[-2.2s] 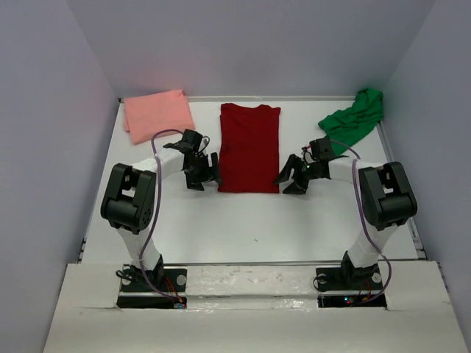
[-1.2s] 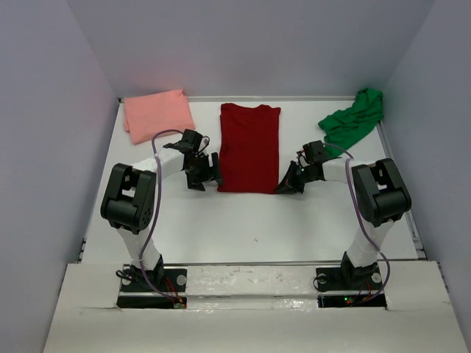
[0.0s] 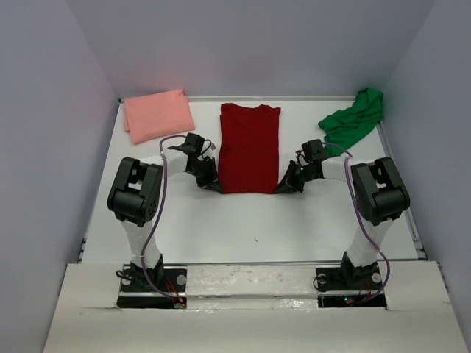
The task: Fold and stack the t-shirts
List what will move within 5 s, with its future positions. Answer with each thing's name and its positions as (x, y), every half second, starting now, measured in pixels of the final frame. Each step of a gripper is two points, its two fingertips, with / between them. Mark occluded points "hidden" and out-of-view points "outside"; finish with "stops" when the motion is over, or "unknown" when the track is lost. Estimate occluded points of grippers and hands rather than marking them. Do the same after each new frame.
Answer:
dark red t-shirt: (249, 149) (251, 165) (257, 188) (262, 196) (262, 186) (258, 178) (258, 175) (256, 171) (255, 166) stops
robot's left gripper: (223, 190)/(223, 190) (231, 208)/(231, 208) (237, 238)/(237, 238) (243, 243)/(243, 243) (241, 217)/(241, 217) (229, 198)/(229, 198) (229, 181)/(229, 181) (225, 168)/(225, 168) (226, 149)/(226, 149) (229, 149)/(229, 149) (227, 145)/(227, 145)
robot's right gripper: (276, 192)/(276, 192) (284, 204)/(284, 204) (294, 232)/(294, 232) (301, 238)/(301, 238) (299, 219)/(299, 219) (295, 196)/(295, 196) (290, 180)/(290, 180) (287, 168)/(287, 168) (287, 155)/(287, 155) (287, 148)/(287, 148) (285, 143)/(285, 143)

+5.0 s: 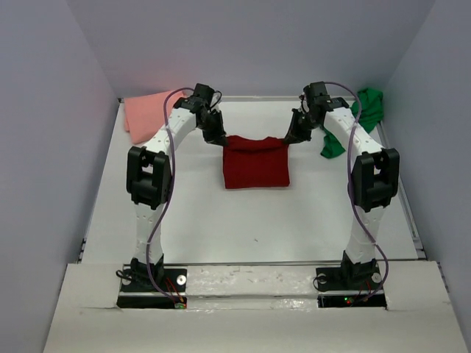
robot's left gripper: (227, 145)/(227, 145) (228, 143)/(228, 143) (230, 144)/(230, 144) (218, 147)/(233, 142) (218, 126)/(223, 124) (242, 148)/(242, 148) (249, 160)/(249, 160) (246, 174)/(246, 174) (246, 174)/(246, 174) (245, 177)/(245, 177) (242, 176)/(242, 176)
robot's right gripper: (285, 143)/(285, 143) (285, 140)/(285, 140) (283, 141)/(283, 141) (279, 141)/(294, 146) (286, 136)/(290, 138) (278, 145)/(278, 145) (268, 147)/(268, 147) (256, 148)/(256, 148) (253, 148)/(253, 148) (260, 125)/(260, 125) (270, 112)/(271, 112)

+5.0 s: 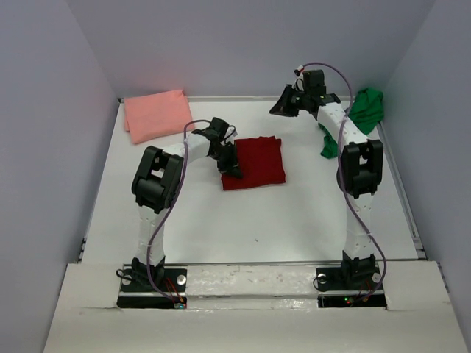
dark red t-shirt: (252, 163) (252, 163) (252, 163) (252, 163) (252, 162) (252, 154) (244, 134) (227, 120) (210, 114) (197, 113) (189, 114)
folded pink t-shirt: (158, 116) (158, 116) (158, 116) (158, 116) (158, 116) (158, 116) (158, 116) (156, 116) (149, 115) (139, 115) (136, 115)
robot's left gripper: (242, 176)/(242, 176) (219, 132)/(233, 128) (212, 172)/(227, 167) (219, 171)/(231, 168) (226, 170)/(229, 169) (231, 157)/(232, 156) (222, 135)/(223, 135) (204, 124)/(204, 124) (187, 122)/(188, 121) (172, 122)/(173, 121) (160, 122)/(167, 118)
robot's right gripper: (270, 112)/(271, 112) (276, 128)/(284, 131) (280, 135)/(290, 138) (283, 142)/(293, 146) (283, 143)/(294, 146) (284, 143)/(294, 146) (288, 146)/(299, 149) (291, 150)/(302, 154) stops

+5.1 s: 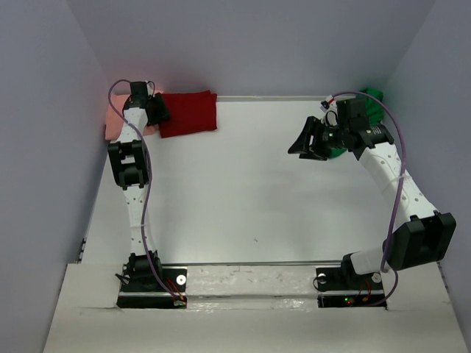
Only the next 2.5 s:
robot's left gripper: (158, 123)/(170, 117) (163, 120)/(176, 113) (163, 107)/(177, 100) (158, 119)/(177, 111) (178, 132)/(202, 125) (168, 147)/(192, 138)
robot's right gripper: (289, 151)/(299, 155) (288, 151)/(298, 156) (287, 151)/(297, 156) (286, 152)/(296, 156) (291, 161)/(301, 163) (291, 163)/(302, 165)

